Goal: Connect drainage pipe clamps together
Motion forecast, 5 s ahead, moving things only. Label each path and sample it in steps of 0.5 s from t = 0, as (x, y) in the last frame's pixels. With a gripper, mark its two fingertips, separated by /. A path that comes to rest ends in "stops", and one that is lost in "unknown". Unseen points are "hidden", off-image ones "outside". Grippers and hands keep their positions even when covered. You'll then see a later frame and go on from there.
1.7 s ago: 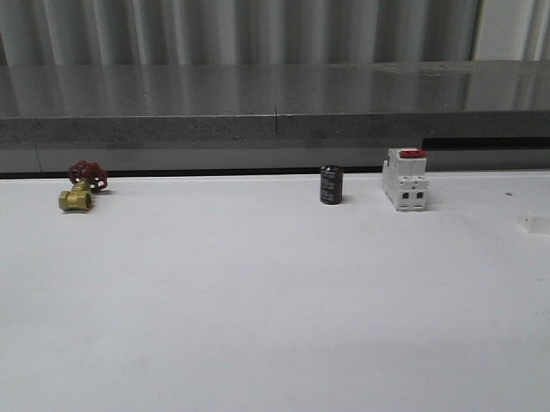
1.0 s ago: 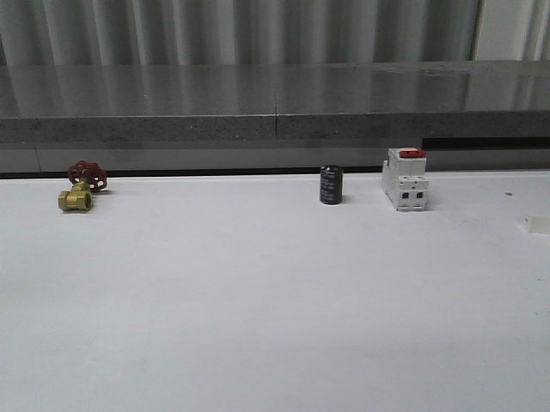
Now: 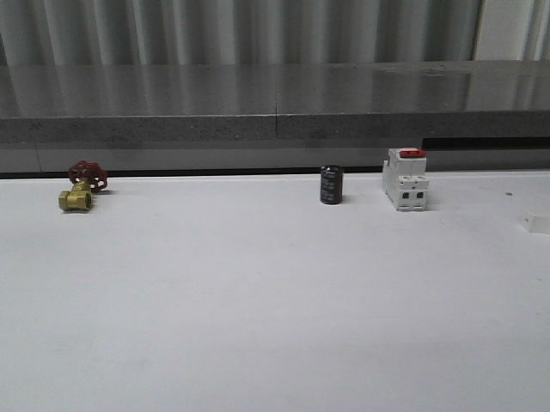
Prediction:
white half-ring pipe clamp: hidden hidden hidden hidden hidden hidden hidden hidden hidden (46, 181) (165, 223)
robot's left gripper: outside outside outside outside outside outside outside outside outside (22, 186)/(37, 184) (141, 231)/(154, 230)

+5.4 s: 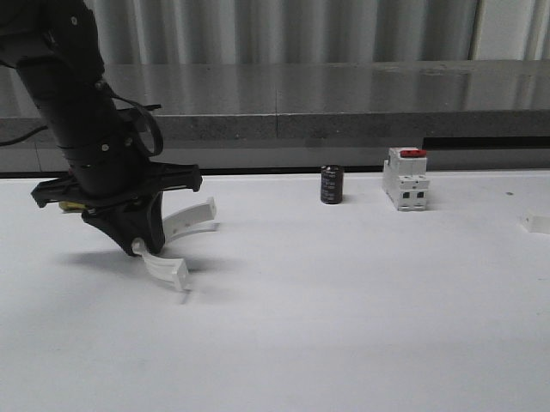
robot's left gripper: (143, 250)/(157, 249) (145, 248)/(158, 246) (134, 252)/(169, 249) (120, 203)/(164, 202) outside outside outside outside stops

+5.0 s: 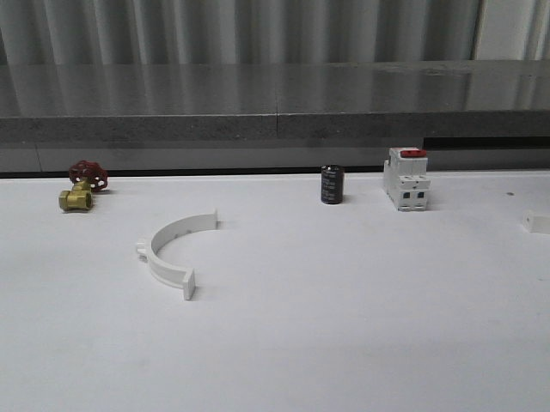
white half-ring pipe clamp: (541, 225) (541, 225) (541, 225) (539, 225) (537, 224) (465, 218) (376, 211) (297, 214) (256, 229) (247, 239) (246, 246)
robot's right gripper: outside outside outside outside outside outside (385, 207)/(406, 209) (312, 217)/(331, 218) (271, 231)/(290, 232) (267, 236)/(287, 238) (269, 246)/(288, 248)

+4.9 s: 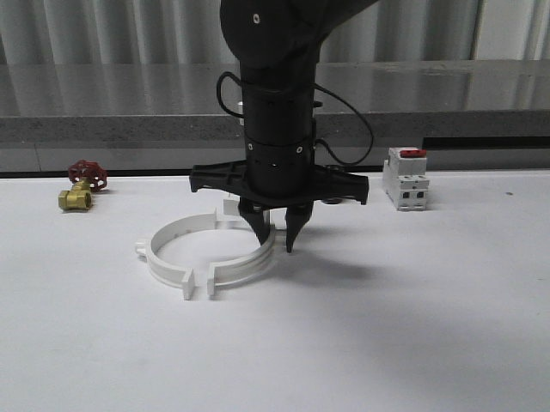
white half-ring pipe clamp: (247, 245) (238, 251) stops
robot's right gripper: (269, 244)/(288, 246) (261, 250)/(280, 253) (258, 251)/(277, 255) (258, 252)/(277, 255) (249, 250)/(281, 256) (246, 238)/(283, 245) (330, 128)/(371, 127) outside outside outside outside

